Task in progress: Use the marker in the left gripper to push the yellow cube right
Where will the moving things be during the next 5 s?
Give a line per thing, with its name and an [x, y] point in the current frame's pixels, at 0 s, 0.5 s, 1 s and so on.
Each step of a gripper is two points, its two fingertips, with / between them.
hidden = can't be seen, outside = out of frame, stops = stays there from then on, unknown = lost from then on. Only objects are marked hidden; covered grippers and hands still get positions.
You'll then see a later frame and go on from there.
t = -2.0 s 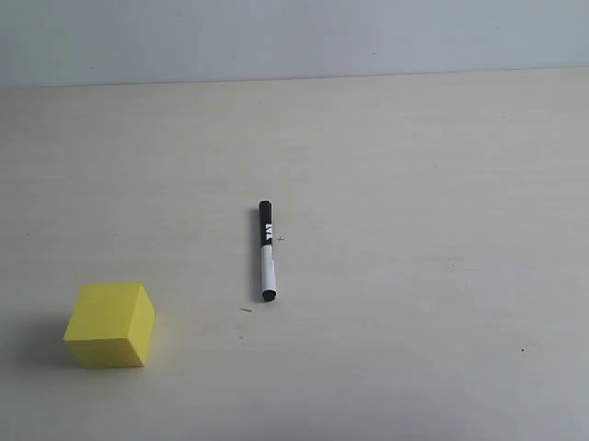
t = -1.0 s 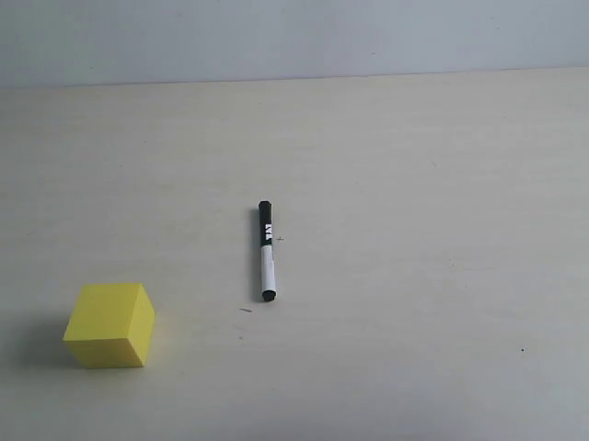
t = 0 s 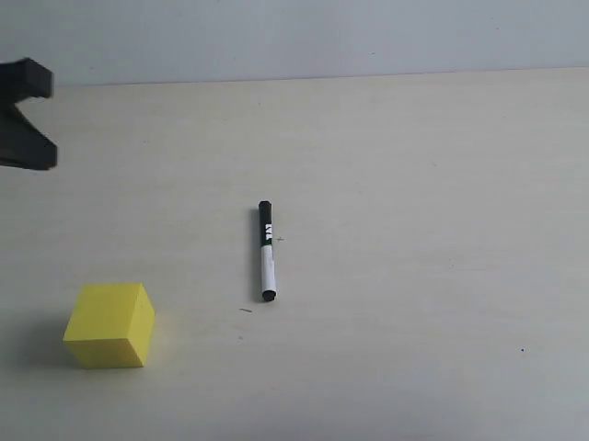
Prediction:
black and white marker: [267, 251] [267, 251] [267, 251] [267, 251] hidden hidden hidden [17, 265] [18, 300] [19, 320] [19, 334]
robot's left gripper: [59, 170]/[60, 170] [222, 201]/[223, 201] [252, 228]/[271, 229] [255, 255]/[283, 256] [262, 262]/[278, 263] [50, 225]/[70, 233] outside outside outside outside outside

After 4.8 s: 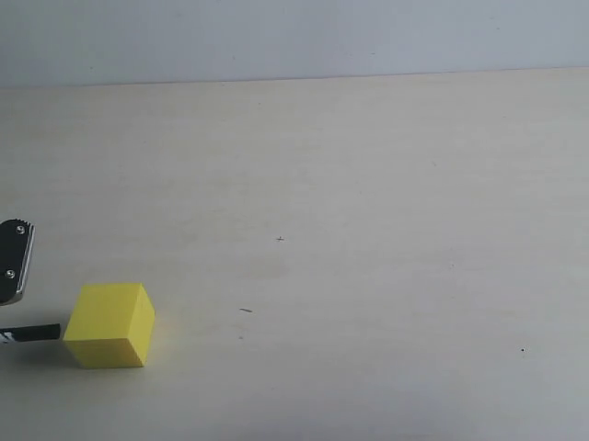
black and white marker: [18, 334] [19, 333] [26, 343] [50, 337] [91, 324] [113, 320] [132, 316] [137, 322] [171, 319] [201, 301] [166, 304]
yellow cube: [110, 325] [110, 325] [151, 323] [181, 316] [211, 311] [238, 315] [262, 313] [273, 311] [296, 313] [304, 311] [304, 311]
robot's left gripper: outside outside [16, 335]/[10, 354] [72, 323]/[70, 342] [64, 326]/[61, 346] [82, 327]/[78, 347] [155, 301]/[153, 321] [123, 321]/[120, 342] [157, 316]/[153, 337] [189, 301]/[187, 322] [156, 317]/[152, 337]

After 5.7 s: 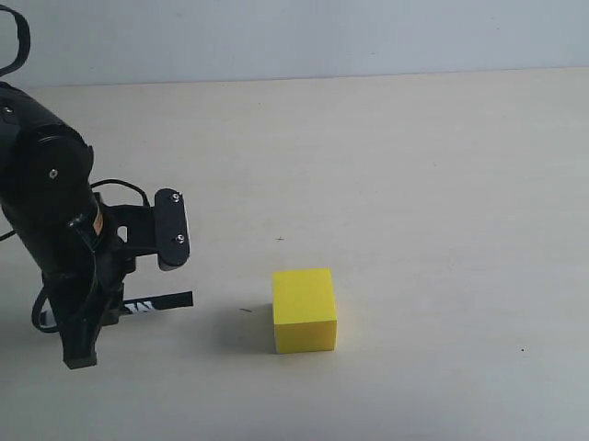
black and white marker: [117, 309] [138, 293] [155, 299] [157, 298] [161, 294] [162, 295] [179, 304] [205, 316] [248, 311] [275, 297] [268, 309]
yellow cube: [304, 311] [304, 311] [304, 311] [304, 311] [304, 311] [304, 311] [316, 311] [336, 312] [365, 311] [380, 307] [391, 308]
robot's left gripper: [109, 307]/[107, 326] [131, 292]/[131, 310] [150, 298]/[150, 315] [153, 296]/[152, 314] [156, 293]/[156, 310] [158, 294]/[157, 312] [212, 300]/[209, 319] [229, 320]/[227, 341] [221, 332]/[220, 352] [245, 311]/[245, 331] [307, 300]/[308, 320]

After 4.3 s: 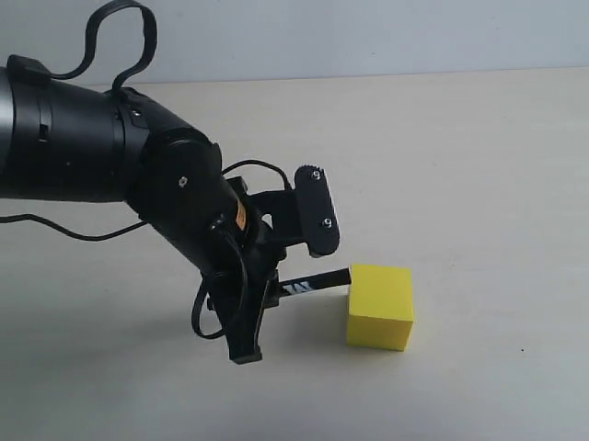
black and white marker: [279, 289] [269, 309] [268, 309] [338, 313] [330, 312] [358, 324] [356, 321] [353, 318] [351, 315] [360, 320] [370, 326]
yellow cube: [380, 307] [380, 307] [408, 309] [439, 304] [444, 303] [482, 302] [482, 302] [482, 302] [482, 302] [485, 302] [488, 301]
robot's left gripper: [270, 292]/[271, 312] [259, 312]/[260, 332] [261, 312]/[263, 331] [325, 317]/[329, 336] [321, 318]/[325, 337] [349, 330]/[353, 349] [346, 332]/[350, 351] [344, 330]/[348, 349] [340, 321]/[345, 340] [366, 306]/[372, 324] [356, 317]/[361, 335]

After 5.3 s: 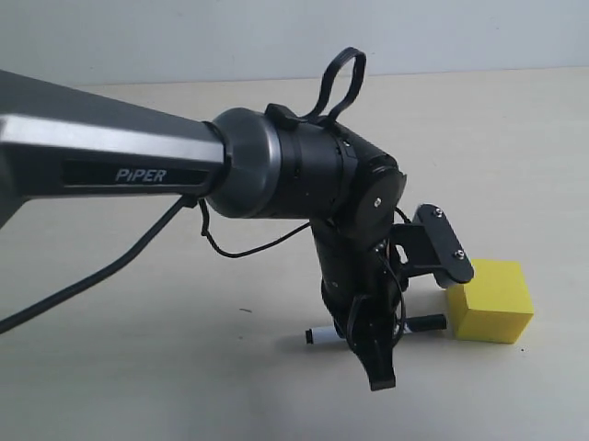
black and white marker: [375, 329] [369, 318] [327, 266] [284, 213] [281, 228] stops
robot's left gripper: [368, 334]/[372, 353] [385, 338]/[389, 358] [347, 265]/[356, 281] [281, 224]/[297, 224] [277, 244]/[292, 243] [261, 240]/[313, 239] [267, 179]/[268, 179] [192, 149]/[193, 150] [143, 99]/[144, 99] [136, 95]/[137, 95] outside

